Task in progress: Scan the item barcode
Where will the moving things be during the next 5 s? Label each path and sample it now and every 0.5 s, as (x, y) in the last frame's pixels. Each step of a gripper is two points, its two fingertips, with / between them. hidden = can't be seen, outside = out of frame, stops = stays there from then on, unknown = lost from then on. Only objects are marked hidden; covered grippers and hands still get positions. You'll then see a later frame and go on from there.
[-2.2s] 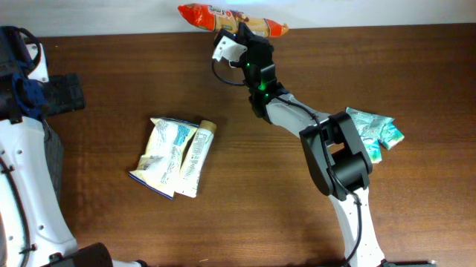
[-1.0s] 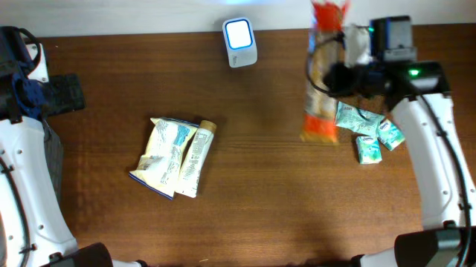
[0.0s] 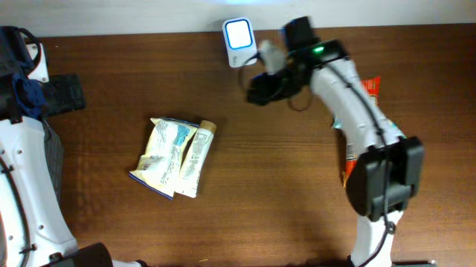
white tube with gold cap: (196, 159) (196, 159) (197, 159) (211, 159) (246, 149) (244, 132) (247, 90) (271, 16) (257, 28) (259, 32) (271, 27)
right gripper: (250, 96)/(259, 104) (201, 130)/(215, 143) (195, 138)/(211, 149) (206, 149)/(218, 152) (241, 142)/(251, 151) (239, 132)/(249, 141) (245, 106)/(253, 113) (264, 22)/(275, 18) (254, 33)/(263, 25) (255, 37)/(264, 29) (267, 32)/(276, 25)

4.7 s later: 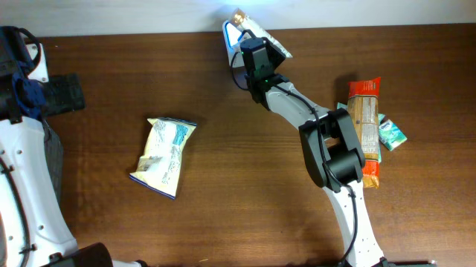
orange spaghetti packet: (363, 132) (363, 132) (368, 133) (375, 134) (383, 136) (391, 138) stops
white tube with gold cap: (260, 34) (279, 22) (327, 107) (344, 140) (340, 139) (336, 137) stops
pale yellow snack bag: (163, 156) (163, 156) (163, 156) (163, 156) (163, 156) (163, 156) (158, 162) (202, 107) (245, 38) (250, 22) (223, 47)
flat teal pouch: (358, 120) (358, 120) hidden hidden hidden (388, 122) stops
small teal tissue pack: (392, 135) (392, 135) hidden hidden hidden (417, 147) (417, 147) (417, 147) hidden (417, 147) (417, 147)
right gripper: (256, 39)/(265, 31) (274, 28)/(284, 21) (319, 114)/(335, 112) (300, 139)/(318, 141) (236, 124)/(255, 129) (173, 108)/(193, 117) (163, 137)/(174, 144) (209, 88)/(216, 95) (267, 22)/(272, 29) (263, 14)/(269, 21) (229, 39)/(234, 46)

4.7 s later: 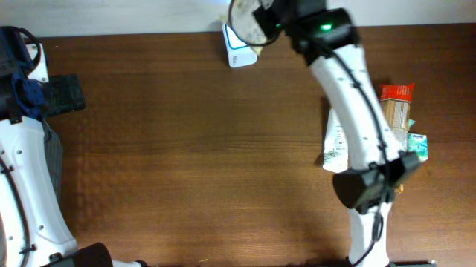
pale yellow snack bag: (249, 21) (205, 65) (175, 88) (174, 89) (253, 65) (258, 48) (261, 24) (260, 18) (257, 37) (370, 92) (374, 121)
right gripper: (256, 16)/(262, 24) (210, 54)/(215, 61) (179, 73)/(184, 79) (179, 73)/(184, 80) (271, 49)/(274, 56) (261, 40)/(265, 48) (255, 22)/(262, 21) (253, 17)/(261, 14) (249, 42)/(256, 46) (383, 77)/(386, 86) (368, 72)/(369, 93)

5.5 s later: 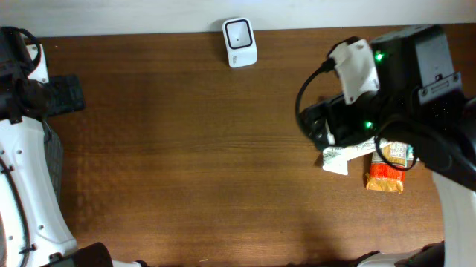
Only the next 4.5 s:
left gripper: (7, 85)/(77, 78) (7, 85)/(77, 78) (7, 85)/(77, 78) (7, 85)/(77, 78) (7, 85)/(77, 78) (27, 83)/(97, 77) (70, 95)/(135, 90) (97, 151)/(148, 145) (108, 167)/(155, 163) (110, 168)/(156, 165)
right gripper: (306, 119)/(321, 148) (332, 101)/(363, 116) (358, 83)/(405, 83) (339, 138)/(383, 135) (331, 160)/(374, 156) stops

